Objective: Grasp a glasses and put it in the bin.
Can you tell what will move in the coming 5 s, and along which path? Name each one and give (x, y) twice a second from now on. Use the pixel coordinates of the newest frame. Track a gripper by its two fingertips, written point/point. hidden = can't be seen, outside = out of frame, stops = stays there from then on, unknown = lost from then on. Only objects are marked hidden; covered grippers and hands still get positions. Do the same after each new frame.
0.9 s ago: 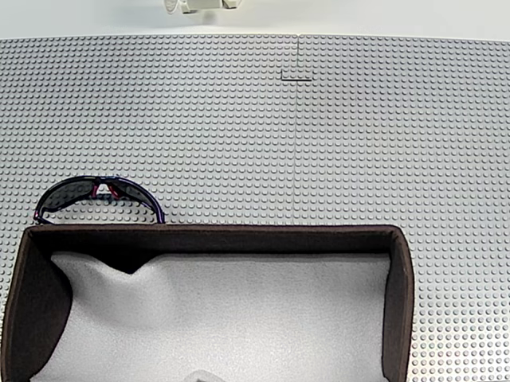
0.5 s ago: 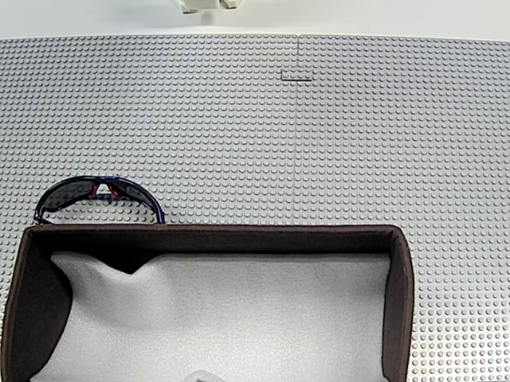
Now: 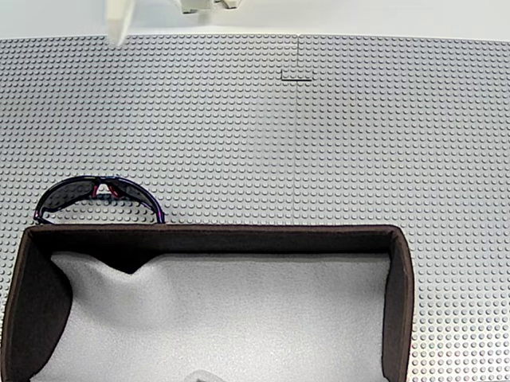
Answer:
black and pink sunglasses: (100, 201) (100, 201) (100, 201) (100, 201) (108, 200) (61, 127) (75, 190) (95, 259) (136, 323) (157, 347) (158, 347)
white robot gripper: (114, 44)/(120, 44) (104, 110)/(111, 99) (118, 158)/(123, 137) (131, 202)/(132, 172) (124, 184)/(125, 175) (73, 94)/(82, 94) (85, 153)/(93, 150) (105, 219)/(111, 213) (112, 252)/(119, 240) outside outside

